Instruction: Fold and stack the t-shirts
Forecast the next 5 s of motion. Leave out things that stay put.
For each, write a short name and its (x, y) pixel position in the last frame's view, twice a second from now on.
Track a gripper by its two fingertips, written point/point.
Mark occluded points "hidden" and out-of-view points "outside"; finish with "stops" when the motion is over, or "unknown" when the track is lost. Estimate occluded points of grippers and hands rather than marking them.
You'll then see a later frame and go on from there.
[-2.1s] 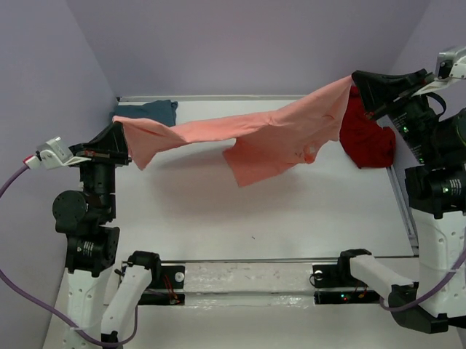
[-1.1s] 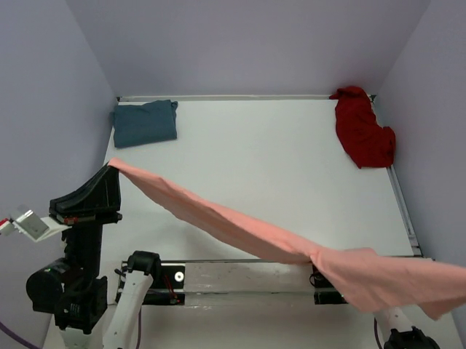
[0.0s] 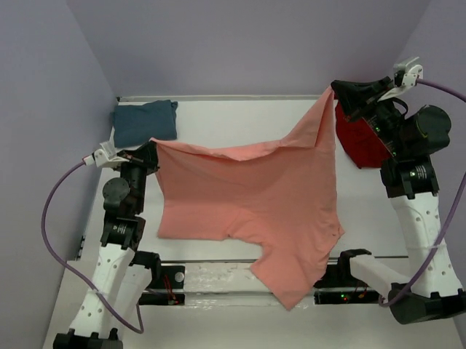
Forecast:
pink t-shirt: (264, 196) (255, 188) (249, 183) (248, 178) (248, 172) stops
robot's left gripper: (152, 139)/(152, 139) (167, 139)/(167, 139) (174, 123)/(174, 123) (173, 110)/(173, 110) (163, 107)/(175, 97) (149, 95)/(166, 83) (169, 149)/(185, 138) (167, 167)/(182, 156) (161, 166)/(175, 156) (166, 166)/(173, 162) (172, 163)/(172, 163)
robot's right gripper: (336, 77)/(336, 77) (306, 87)/(306, 87) (301, 88)/(301, 88) (315, 74)/(315, 74) (309, 69)/(331, 70) (311, 72)/(334, 74) (296, 144)/(314, 151) (298, 153)/(316, 161) (297, 156)/(315, 164) (298, 156)/(311, 162) (307, 165)/(307, 165)

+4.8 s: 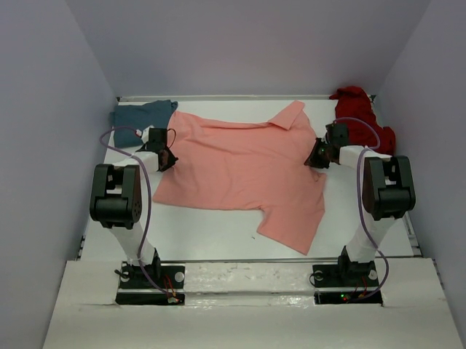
pink t-shirt: (248, 172) (250, 173) (253, 177) (255, 187) (257, 198) stops
robot's left gripper: (171, 164)/(171, 164) (175, 163)/(175, 163) (171, 163)/(171, 163) (172, 179)/(172, 179) (174, 194)/(174, 194) (161, 171)/(180, 158) (168, 141)/(187, 130) (177, 132)/(195, 122) (176, 134)/(193, 124) (177, 138)/(192, 129) (174, 137)/(190, 128)
robot's right gripper: (306, 163)/(307, 164) (308, 165)/(308, 165) (313, 164)/(313, 164) (316, 183)/(316, 183) (319, 197)/(321, 198) (317, 177)/(337, 184) (308, 148)/(324, 157) (296, 149)/(306, 158) (292, 155)/(302, 164) (291, 158)/(298, 164) (295, 155)/(296, 156)

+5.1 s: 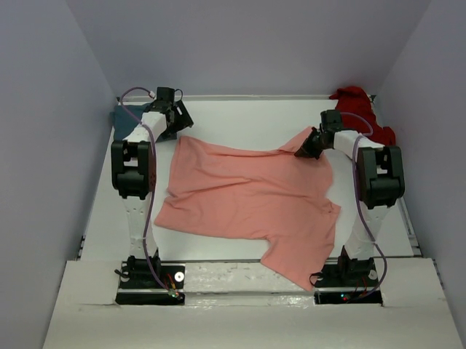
robot's left gripper: (174, 135)/(190, 126) (175, 135)/(190, 126) (174, 135)/(190, 127) (174, 136)/(190, 128) (175, 136)/(191, 128) (173, 138)/(190, 130) (173, 138)/(189, 130) (172, 138)/(188, 130) (169, 138)/(186, 130) (169, 142)/(182, 134) (176, 143)/(188, 136)
robot's right gripper: (295, 154)/(295, 154) (286, 129)/(286, 129) (270, 125)/(273, 129) (279, 103)/(289, 113) (296, 107)/(309, 114) (299, 116)/(312, 123) (302, 120)/(310, 124) (301, 123)/(302, 124) stops

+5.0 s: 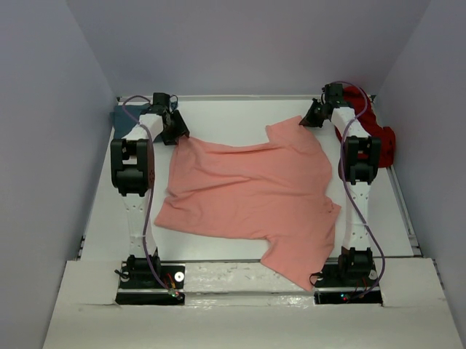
folded blue t-shirt: (145, 124) (144, 122) (136, 117) stops
robot's left gripper: (176, 143)/(188, 136) (162, 134)/(173, 127) (149, 129)/(161, 122) (152, 119)/(166, 110) (172, 111)/(186, 103) (179, 131)/(192, 123) (178, 134)/(190, 126) (176, 136)/(189, 128) (178, 137)/(189, 130) (184, 138)/(185, 138) (183, 138)/(183, 138)

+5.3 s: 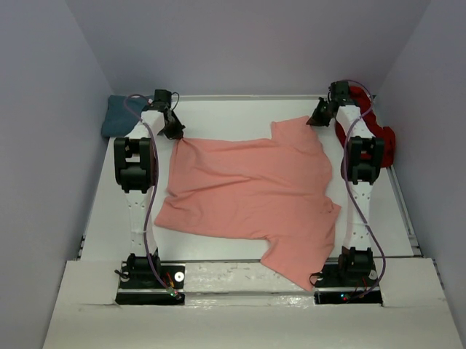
pink t-shirt: (258, 195) (256, 191) (256, 189) (255, 187) (252, 184) stops
robot's left gripper: (182, 137)/(182, 137) (181, 129)/(181, 129) (184, 125)/(184, 125) (182, 125)/(182, 125) (177, 125)/(177, 125) (176, 123)/(176, 123) (177, 122)/(177, 122) (177, 122)/(177, 122) (176, 124)/(176, 124) (176, 129)/(176, 129) (174, 124)/(174, 124)
robot's right gripper: (308, 123)/(308, 123) (311, 119)/(311, 119) (312, 113)/(312, 113) (313, 110)/(313, 110) (314, 107)/(314, 107) (313, 104)/(313, 104) (312, 103)/(312, 103) (313, 100)/(313, 100) (314, 103)/(314, 103) (315, 104)/(315, 104) (317, 108)/(317, 108)

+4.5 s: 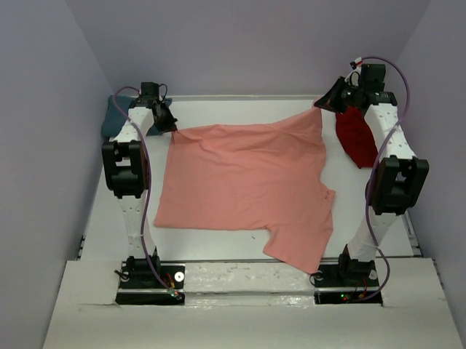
pink t-shirt: (251, 182) (251, 182) (251, 185) (251, 188) (250, 192) (250, 196) stops
robot's left gripper: (176, 129)/(176, 129) (174, 124)/(174, 124) (174, 131)/(174, 131) (174, 135)/(174, 135) (172, 139)/(172, 139) (174, 149)/(174, 149) (174, 152)/(174, 152) (176, 166)/(177, 165) (167, 172)/(175, 167) (158, 162)/(166, 158) (155, 152)/(166, 146)
robot's right gripper: (315, 104)/(315, 104) (317, 108)/(317, 108) (317, 114)/(317, 114) (317, 127)/(317, 127) (319, 141)/(319, 141) (320, 156)/(320, 156) (321, 171)/(321, 171) (312, 180)/(327, 190) (313, 166)/(331, 176) (313, 154)/(328, 162) (314, 154)/(327, 160)

